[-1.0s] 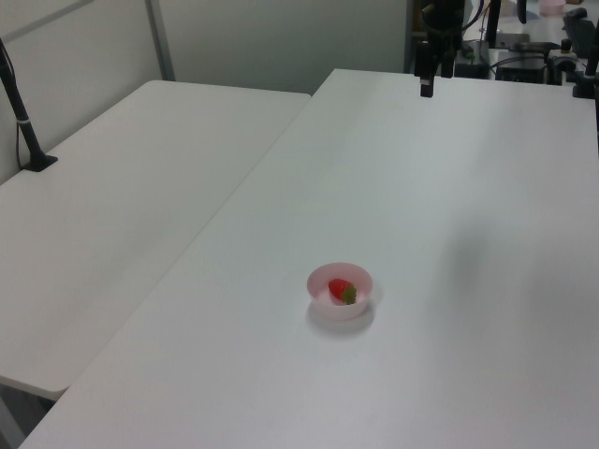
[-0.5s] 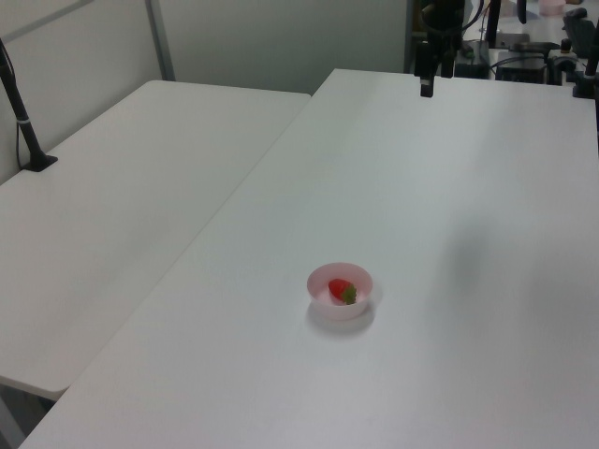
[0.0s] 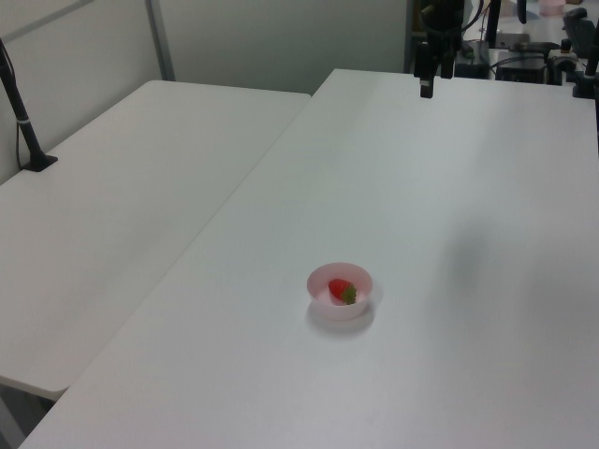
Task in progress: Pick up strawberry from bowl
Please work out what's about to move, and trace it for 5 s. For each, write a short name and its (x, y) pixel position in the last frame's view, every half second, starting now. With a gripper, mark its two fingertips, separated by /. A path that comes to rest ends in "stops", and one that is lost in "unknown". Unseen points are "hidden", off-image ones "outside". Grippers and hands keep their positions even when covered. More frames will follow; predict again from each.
red strawberry: (343, 291) (343, 291) (343, 291) (343, 291) (343, 291) (343, 291) (343, 291) (343, 291) (338, 270) (342, 224) (362, 197)
gripper: (447, 79)/(429, 97) (424, 117)/(407, 137) (374, 187)/(354, 209) (358, 241)/(332, 262) (354, 264)/(329, 283) (350, 274)/(326, 292) (349, 277)/(329, 294) (350, 292)/(336, 304) (343, 274)/(329, 285) (350, 223)/(344, 235) (369, 192)/(367, 204)

